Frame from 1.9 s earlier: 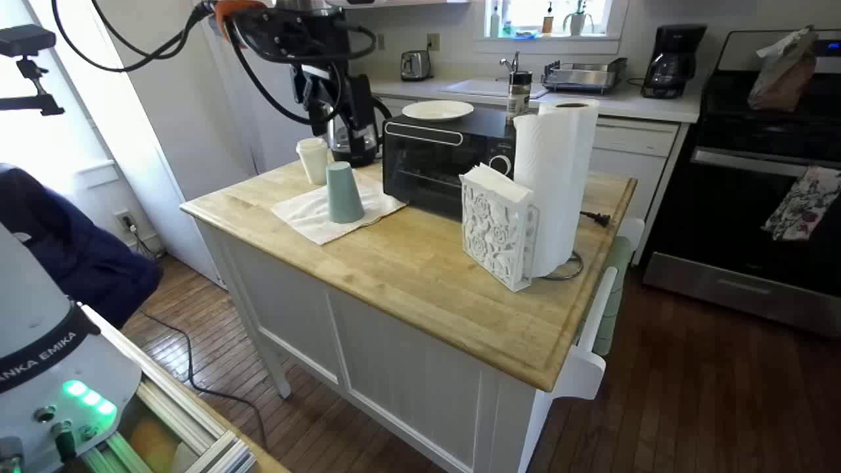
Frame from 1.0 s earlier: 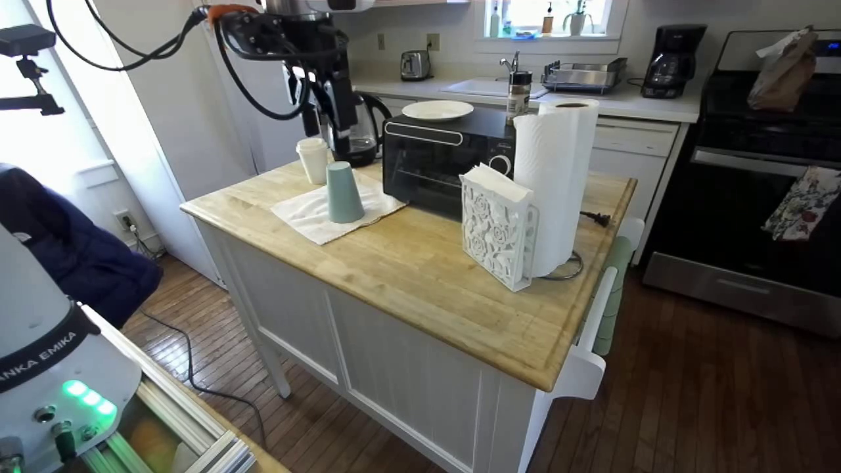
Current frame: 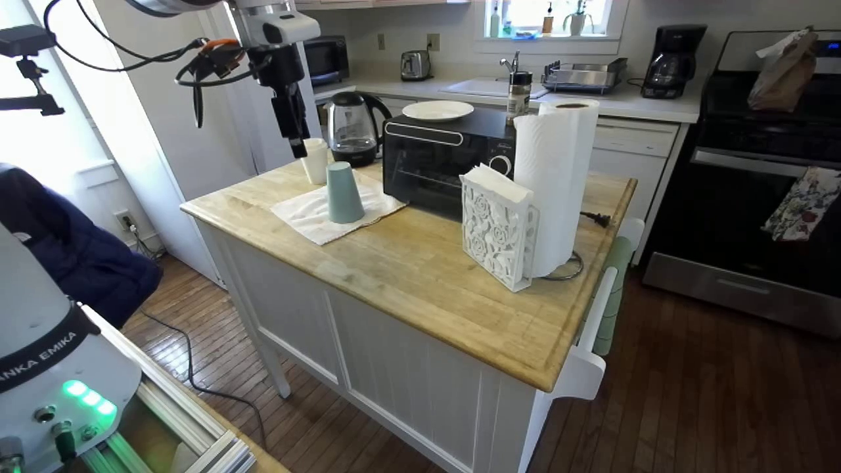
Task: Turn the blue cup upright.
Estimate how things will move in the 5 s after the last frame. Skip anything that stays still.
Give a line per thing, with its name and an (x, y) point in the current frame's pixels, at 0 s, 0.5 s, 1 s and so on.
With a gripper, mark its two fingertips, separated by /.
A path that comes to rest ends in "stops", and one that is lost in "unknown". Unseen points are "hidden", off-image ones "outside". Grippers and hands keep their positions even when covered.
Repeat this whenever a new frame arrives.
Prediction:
gripper: (303, 156)/(306, 139) (311, 164)/(315, 146) (313, 172)/(316, 154) (318, 169)/(318, 153) (335, 173)/(334, 158) (342, 178)/(341, 163) (345, 183)/(344, 169) (335, 189)/(336, 178) (336, 187)/(337, 178) (337, 178)/(341, 169) (343, 184)/(349, 174)

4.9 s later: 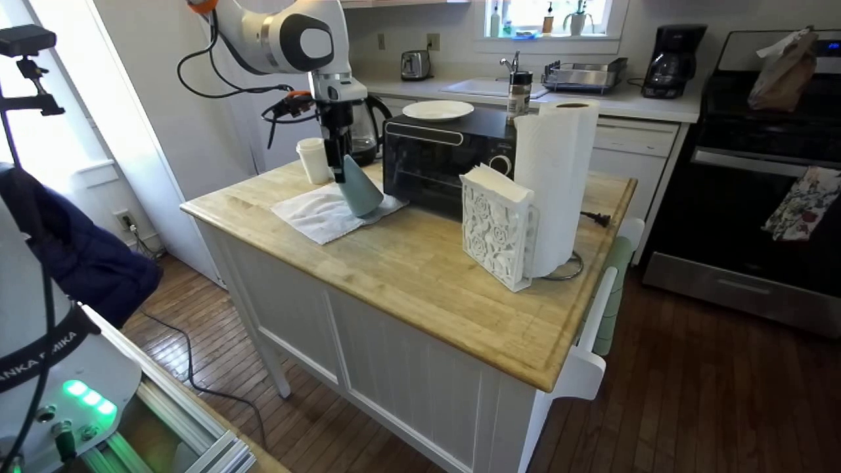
blue cup: (359, 188) (358, 190) (356, 192) (342, 197) (325, 202) (321, 204) (320, 204) (318, 205) (316, 203) (317, 190) (325, 175)
gripper: (341, 181)/(347, 172) (343, 186)/(350, 175) (338, 188)/(346, 177) (332, 189)/(341, 175) (332, 191)/(340, 177) (344, 194)/(350, 178) (338, 203)/(344, 189) (329, 211)/(337, 201) (329, 211)/(334, 207) (334, 198)/(335, 198) (340, 174)/(340, 173)

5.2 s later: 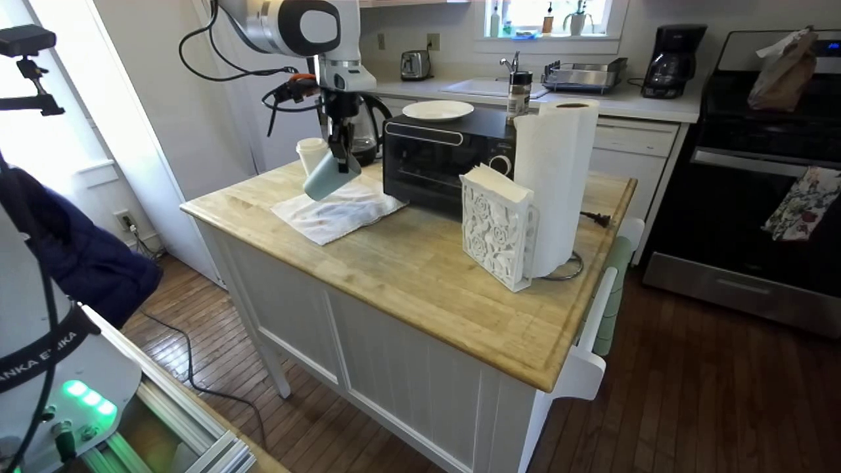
blue cup: (331, 175) (344, 189) (355, 184) (360, 184) (361, 187) (359, 188) stops
gripper: (345, 172)/(345, 171) (353, 181)/(353, 180) (360, 175)/(361, 174) (365, 171)/(365, 170) (365, 174)/(365, 173) (364, 177)/(365, 172) (359, 174)/(361, 160) (359, 161)/(359, 146) (348, 153)/(347, 139) (347, 139)/(345, 128) (342, 130)/(339, 119)

